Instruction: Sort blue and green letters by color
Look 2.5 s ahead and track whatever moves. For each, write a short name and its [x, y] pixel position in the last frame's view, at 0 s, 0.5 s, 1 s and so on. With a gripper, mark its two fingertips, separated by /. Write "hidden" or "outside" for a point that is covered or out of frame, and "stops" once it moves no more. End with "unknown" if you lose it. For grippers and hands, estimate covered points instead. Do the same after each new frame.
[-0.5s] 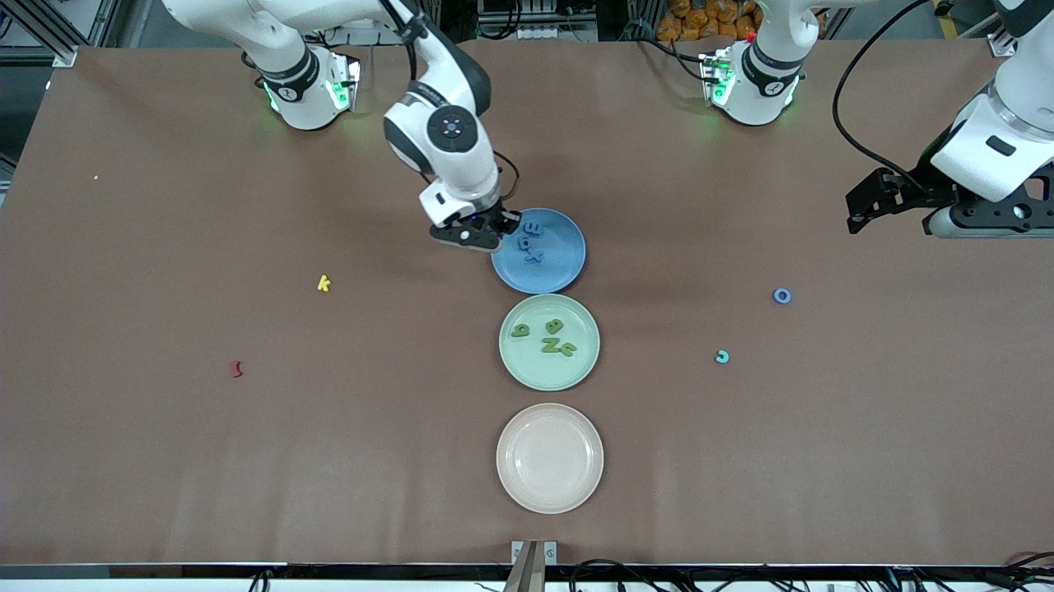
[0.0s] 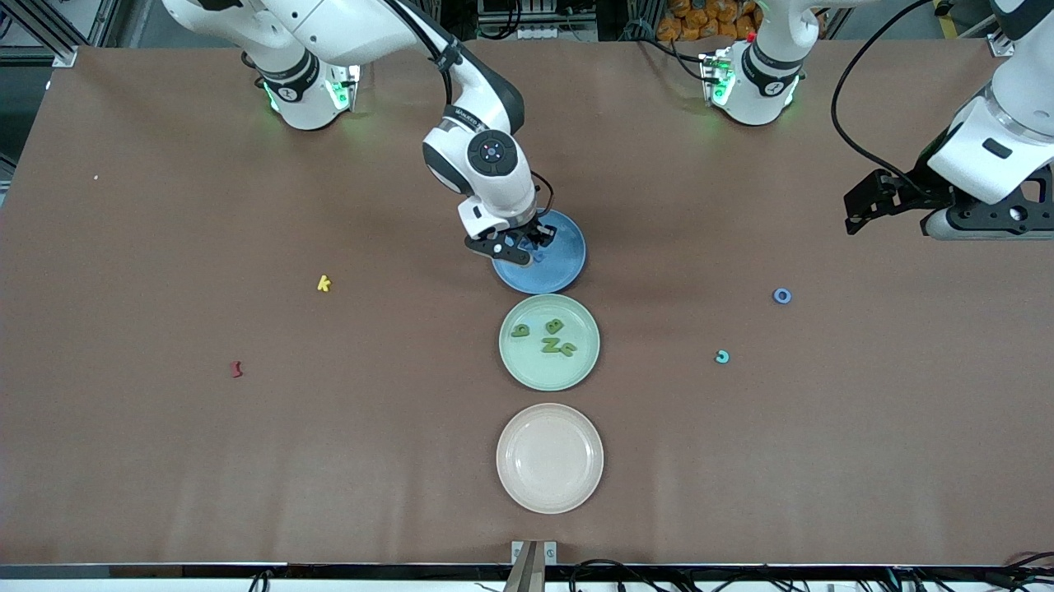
robot's right gripper: [518, 239]/[536, 244] [464, 248]/[504, 267] [321, 295]/[363, 312] [187, 332]/[236, 347] [141, 345]/[196, 352] [76, 272]/[136, 278]

